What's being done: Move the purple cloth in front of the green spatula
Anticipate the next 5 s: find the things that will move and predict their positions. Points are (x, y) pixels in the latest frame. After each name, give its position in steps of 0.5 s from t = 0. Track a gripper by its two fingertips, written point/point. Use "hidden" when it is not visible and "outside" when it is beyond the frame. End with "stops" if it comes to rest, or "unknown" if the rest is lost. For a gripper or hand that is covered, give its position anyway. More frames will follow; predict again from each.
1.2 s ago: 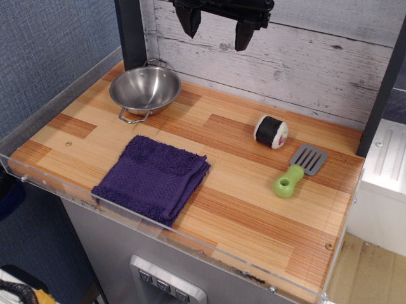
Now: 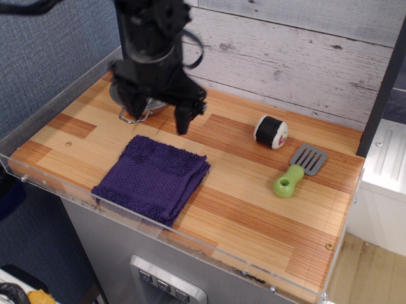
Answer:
purple cloth: (152, 180) (152, 180) (152, 180) (154, 178) (160, 176) (178, 181) (216, 202) (249, 220) (269, 231) (266, 227) (263, 225)
black robot gripper: (136, 119)/(181, 134) (115, 150)/(158, 166) (112, 172)/(154, 188) (115, 171)/(157, 188) (122, 171)/(164, 188) (140, 175)/(182, 192) (176, 192)/(219, 213) (207, 208)/(252, 233) (227, 218)/(273, 246) (218, 223)/(266, 247) (213, 188)/(267, 208)

